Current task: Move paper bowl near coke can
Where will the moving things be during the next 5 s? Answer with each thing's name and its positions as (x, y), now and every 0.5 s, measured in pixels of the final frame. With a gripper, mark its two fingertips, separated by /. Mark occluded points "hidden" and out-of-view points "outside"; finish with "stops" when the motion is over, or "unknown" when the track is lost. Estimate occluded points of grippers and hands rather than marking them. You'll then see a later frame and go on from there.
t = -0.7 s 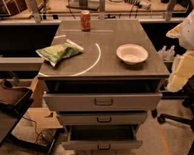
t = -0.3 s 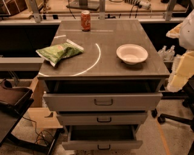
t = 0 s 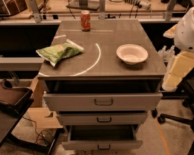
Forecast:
white paper bowl: (132, 54) (132, 54) (132, 54) (132, 54) (132, 54) (132, 54) (132, 54) (132, 54) (132, 53) (135, 51) (136, 51)
robot gripper: (167, 88)/(164, 35) (155, 89)/(155, 40) (144, 87)/(146, 41) (136, 83)/(138, 40) (134, 79)/(135, 41) (136, 77)/(135, 43) (137, 71)/(137, 46) (137, 65)/(139, 51) (136, 64)/(139, 54) (136, 61)/(138, 55) (137, 60)/(138, 55)

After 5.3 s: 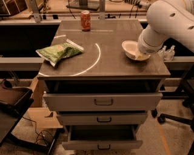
white paper bowl: (136, 51) (134, 37) (132, 23) (118, 15) (106, 12) (101, 14) (103, 20) (105, 26) (106, 28) stops
robot gripper: (137, 58)/(139, 54) (136, 45)/(137, 41) (134, 32)/(135, 28) (121, 24)/(122, 20) (111, 21)/(112, 17) (105, 22)/(106, 18) (107, 27)/(108, 23) (108, 33)/(109, 29) (109, 35)/(109, 31) (108, 35)/(109, 29) (108, 37)/(108, 27)

